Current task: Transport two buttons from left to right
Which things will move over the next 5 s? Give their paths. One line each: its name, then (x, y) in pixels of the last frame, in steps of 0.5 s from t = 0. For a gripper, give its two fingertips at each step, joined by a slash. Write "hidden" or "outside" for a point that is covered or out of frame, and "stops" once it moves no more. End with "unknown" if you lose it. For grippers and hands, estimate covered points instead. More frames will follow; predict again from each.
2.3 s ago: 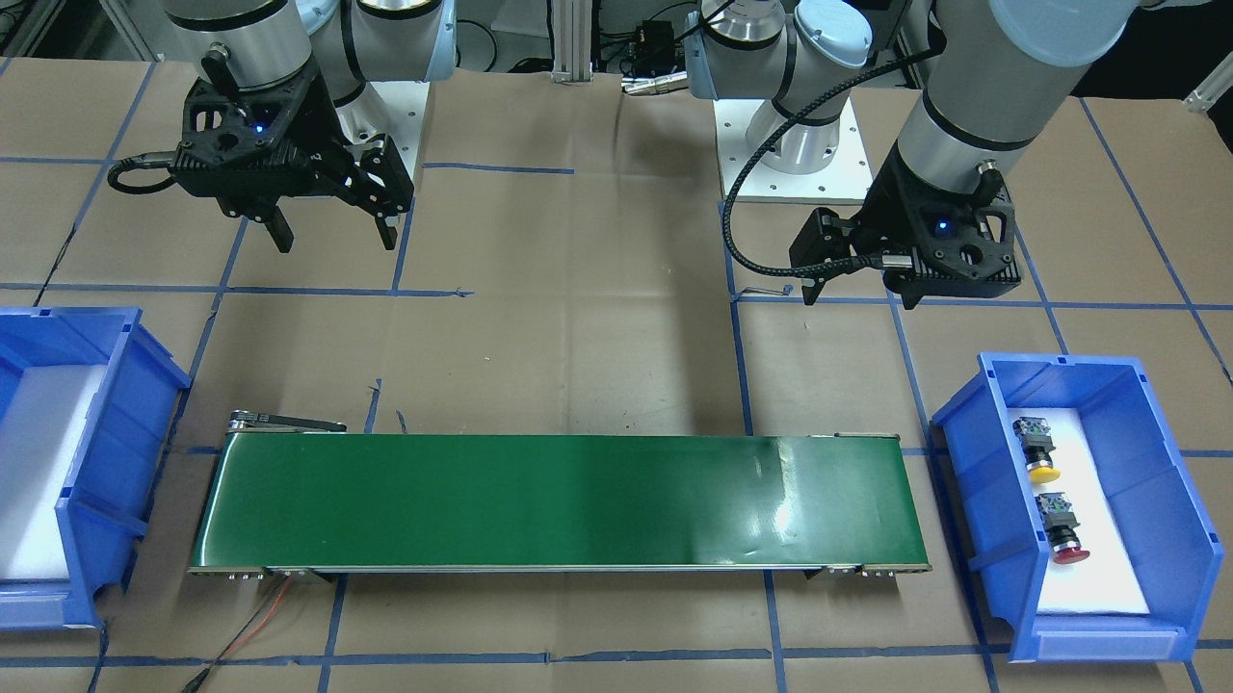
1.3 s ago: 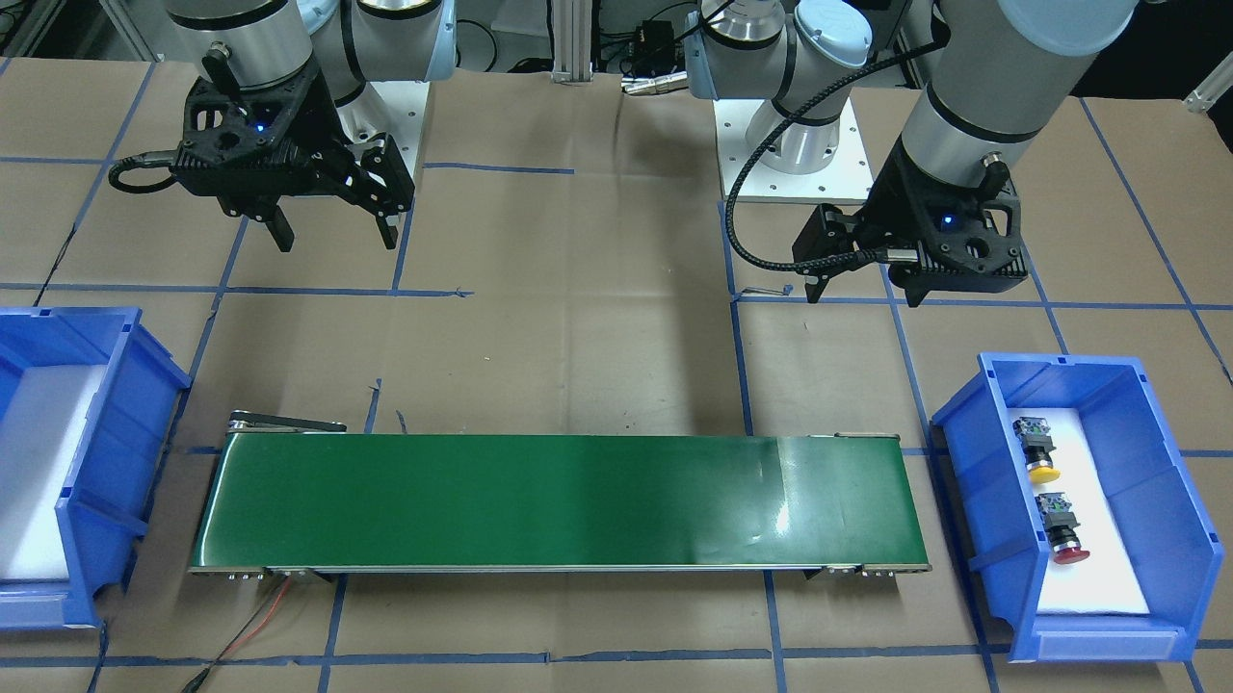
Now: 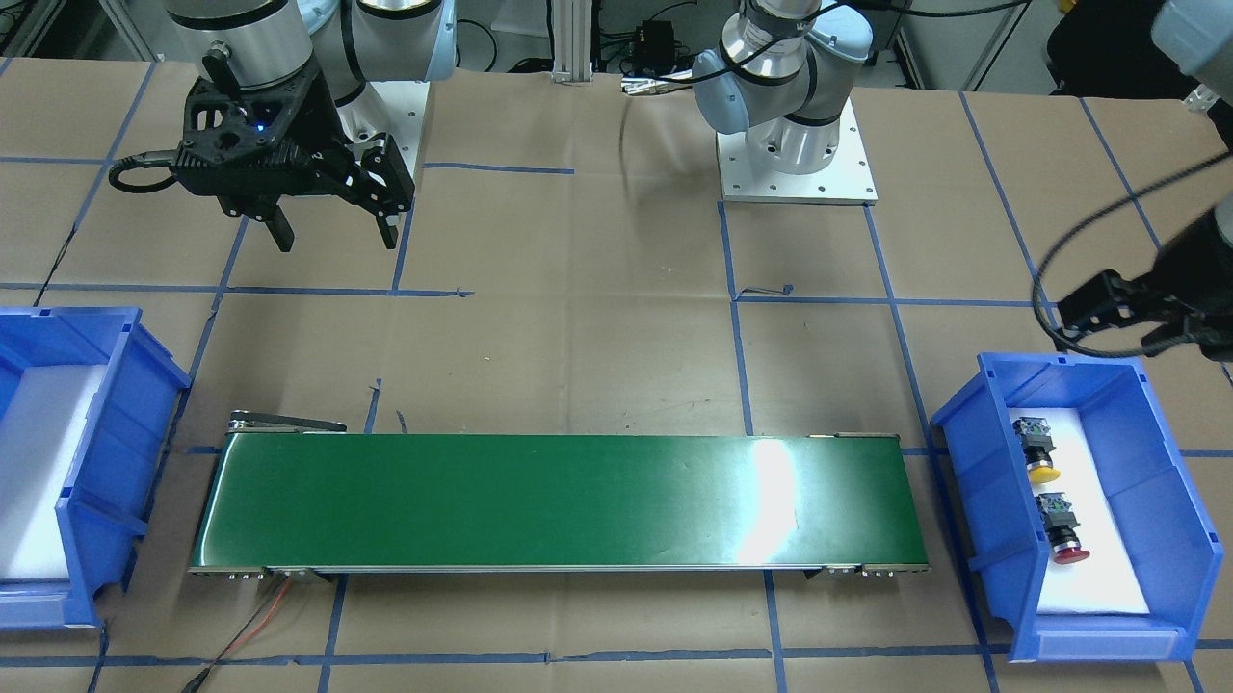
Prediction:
yellow push button: (1036, 449) (1036, 449) (1036, 449) (1036, 449) (1039, 447) (1044, 445) (1047, 439) (1041, 427) (1036, 415) (995, 423) (906, 459)
robot's left gripper: (1140, 350)/(1057, 346) (1153, 419)/(1077, 415) (1114, 452)/(1043, 451) (1085, 456)/(1018, 455) (1072, 457)/(1008, 456) (1057, 461)/(1009, 461) (1063, 450)/(1040, 450) (1128, 402)/(1102, 402) (1112, 406)/(1085, 406) (981, 431)/(952, 432) (889, 481)/(861, 481)

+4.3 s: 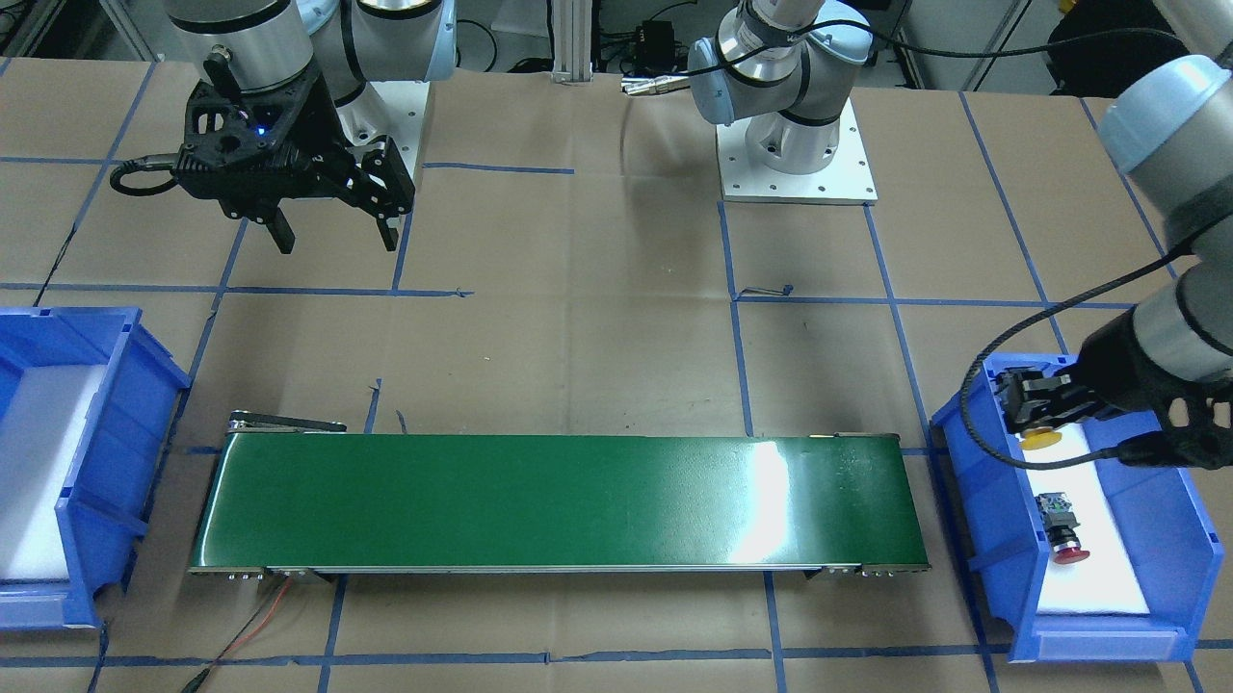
yellow push button: (1033, 408) (944, 444) (855, 479) (834, 481) (812, 482) (791, 483) (773, 483) (755, 483) (736, 483) (716, 483) (696, 483)
robot's left gripper: (1042, 424)/(1013, 424) (918, 455)/(889, 456) (867, 494)/(840, 494) (866, 492)/(824, 492) (899, 478)/(821, 477) (957, 444)/(869, 442) (1032, 451)/(941, 452) (1139, 473)/(1053, 471) (1195, 488)/(1114, 484) (1185, 510)/(1106, 506) (1138, 519)/(1064, 516)

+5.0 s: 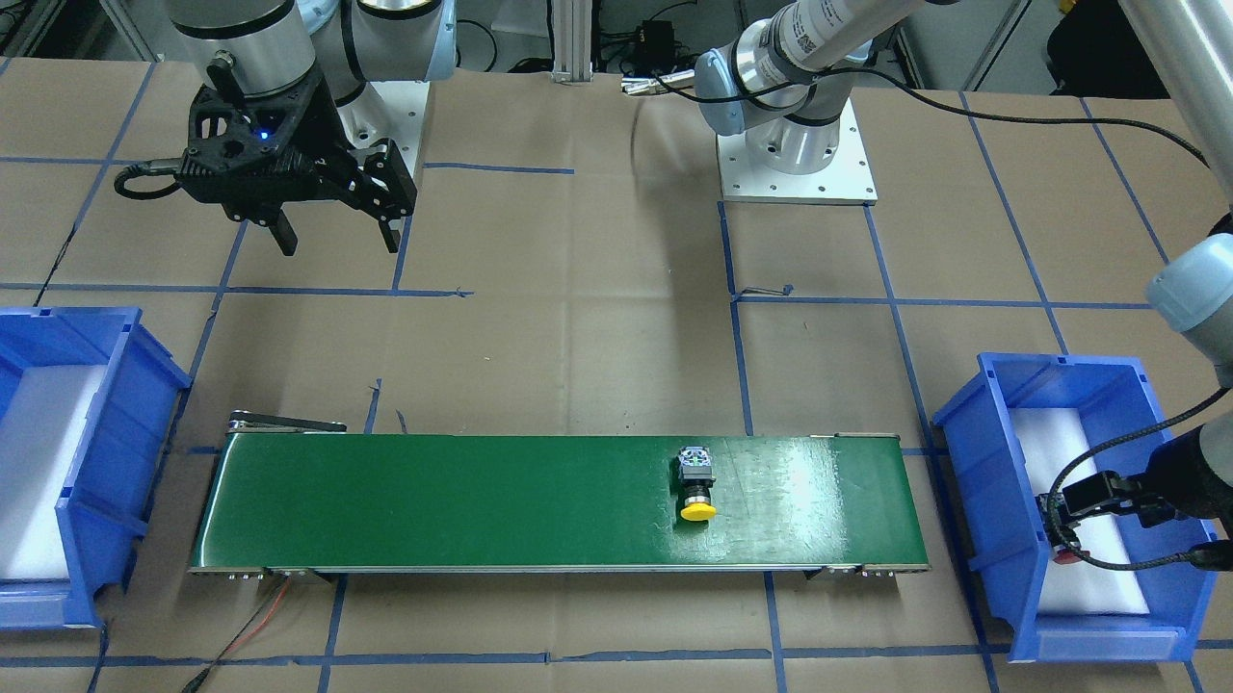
yellow push button: (696, 483) (676, 483) (657, 483) (637, 483) (616, 483) (597, 483) (578, 483) (558, 483) (538, 483) (517, 483) (497, 483)
red push button: (1060, 527) (1060, 527) (1060, 527) (1072, 523) (1102, 512) (1080, 495) (1058, 478) (1003, 481) (935, 491) (867, 501) (839, 502)
robot's left gripper: (1138, 519)/(1064, 516) (1095, 514)/(1027, 513) (1078, 517)/(1023, 517) (1073, 524)/(1043, 523) (1107, 504)/(1075, 503) (1149, 463)/(1115, 462) (1102, 464)/(1066, 462) (961, 457)/(925, 455) (888, 470)/(855, 469) (872, 491)/(838, 490) (900, 488)/(833, 487)

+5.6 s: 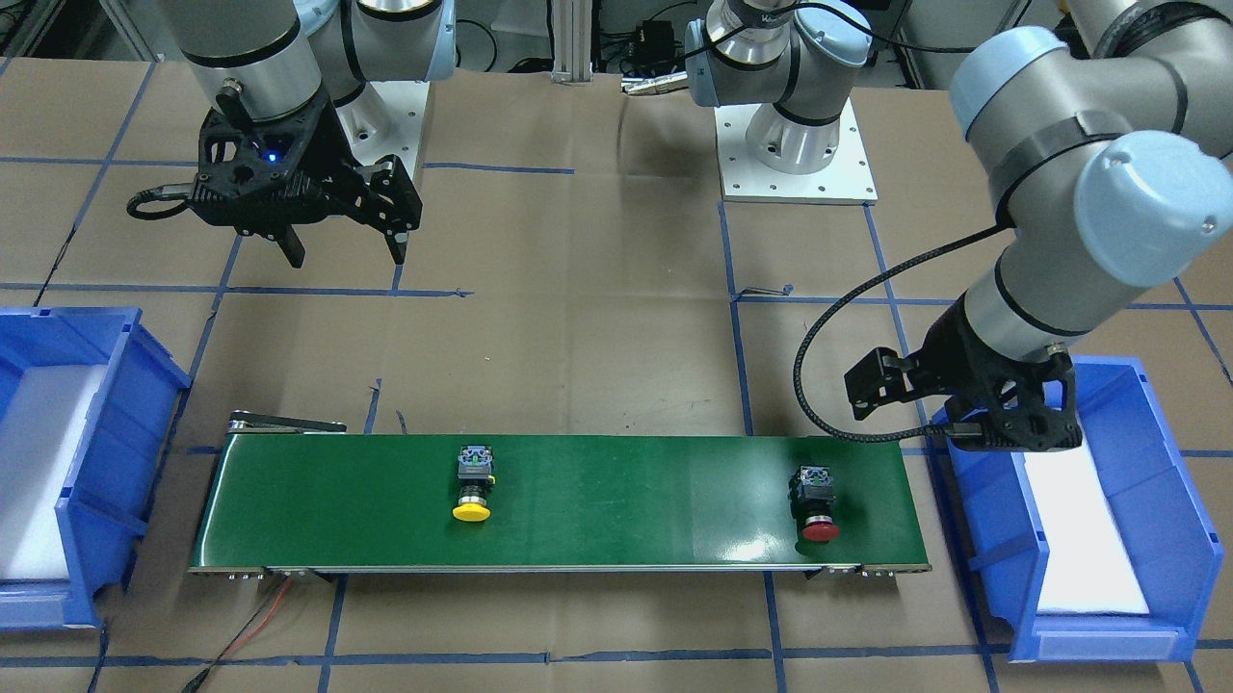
yellow push button: (474, 483) (455, 483) (435, 483) (414, 483) (393, 483) (343, 479) (282, 473) (247, 470) hidden hidden hidden
red push button: (815, 502) (797, 502) (778, 502) (758, 502) (738, 502) (718, 502) (697, 502) (677, 502) (657, 502) (637, 502) (617, 502)
robot's left gripper: (941, 417)/(857, 415) (933, 339)/(844, 336) (911, 305)/(824, 308) (903, 296)/(817, 299) (901, 308)/(815, 311) stops
robot's right gripper: (399, 260)/(306, 262) (405, 317)/(314, 320) (409, 414)/(321, 417) (399, 460)/(316, 460) (416, 480)/(337, 481) (417, 485)/(346, 485) (362, 488)/(326, 487) (194, 464)/(150, 466) outside outside (54, 417)/(17, 425)

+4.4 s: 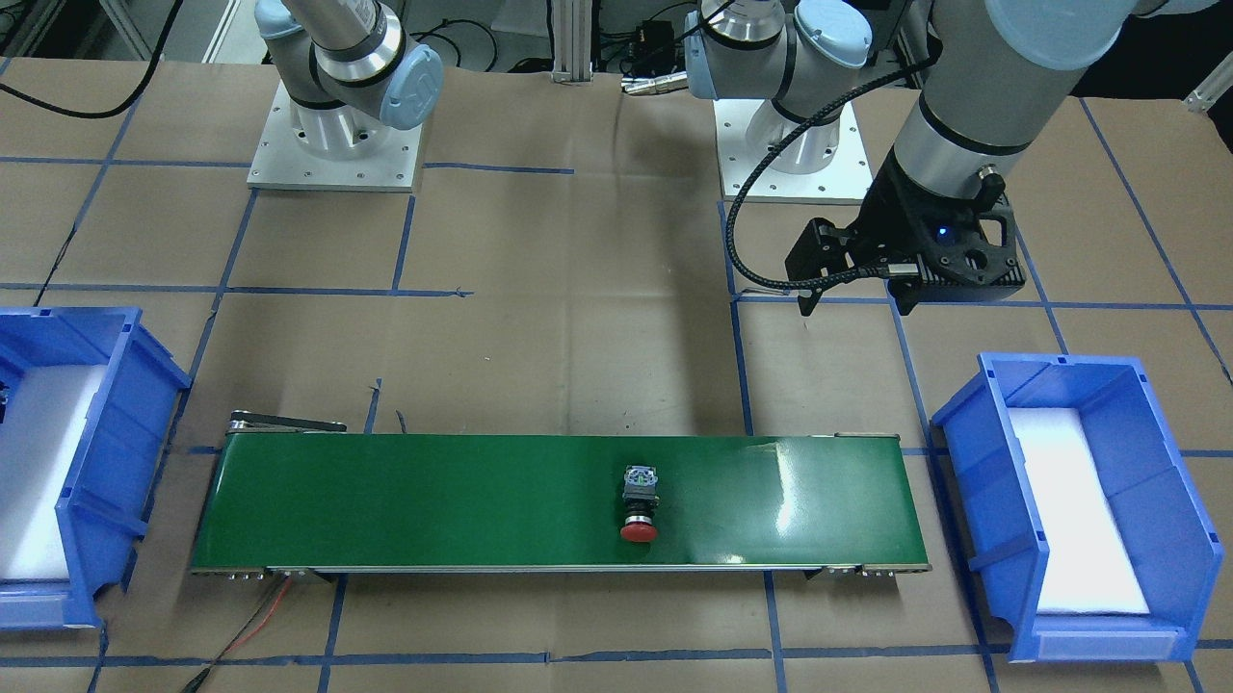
red push button: (640, 502) (619, 502) (599, 502) (579, 502) (556, 502) (534, 502) (512, 502) (492, 502) (472, 502) (452, 502) (430, 502)
robot's right gripper: outside (47, 418)/(9, 425) (79, 414)/(44, 420) (97, 414)/(48, 424) (85, 407)/(4, 420) (37, 386)/outside (78, 377)/outside (244, 370)/(147, 356) (294, 366)/(199, 351) (303, 372)/(210, 358) (309, 414)/(219, 400)

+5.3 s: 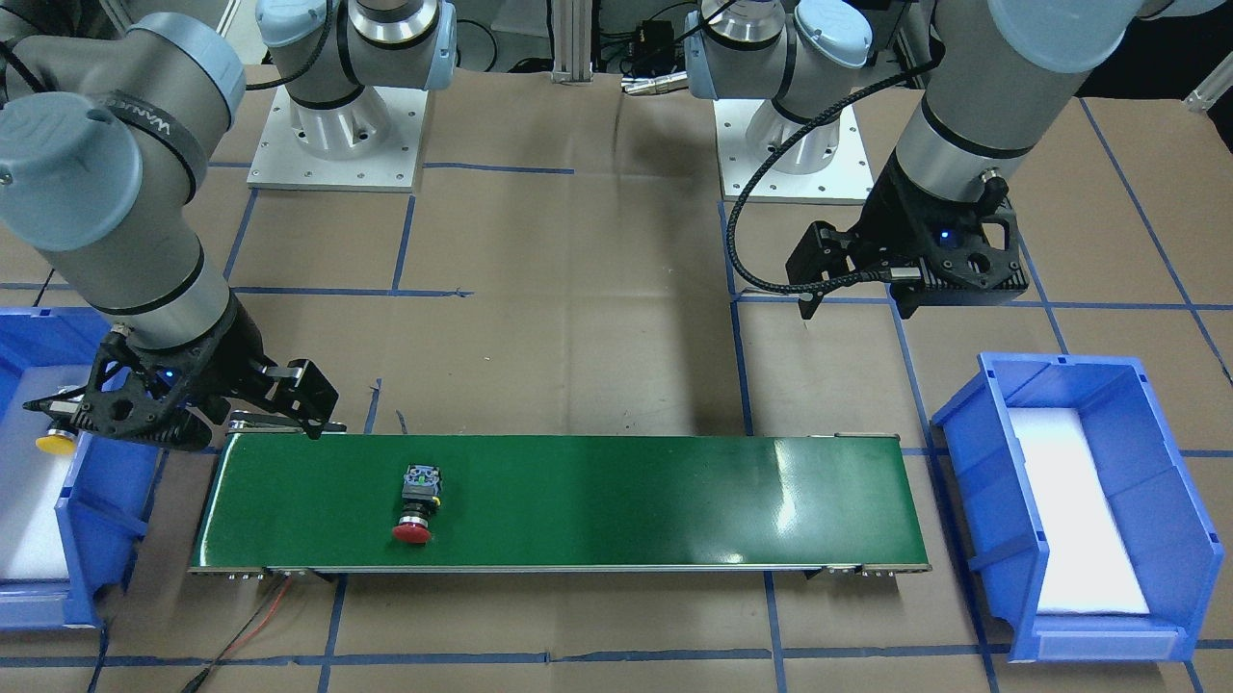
red push button: (416, 502) (395, 503) (373, 504) (352, 504) (332, 501) (313, 497) (156, 460) (2, 429) (2, 466) (2, 503) (14, 508)
robot's right gripper: (316, 428)/(227, 414) (328, 442)/(244, 428) (355, 457)/(274, 446) (364, 489)/(285, 479) (370, 504)/(295, 494) (347, 491)/(312, 486) (235, 442)/(197, 437) (23, 417)/outside outside (23, 494)/outside (54, 493)/(18, 495)

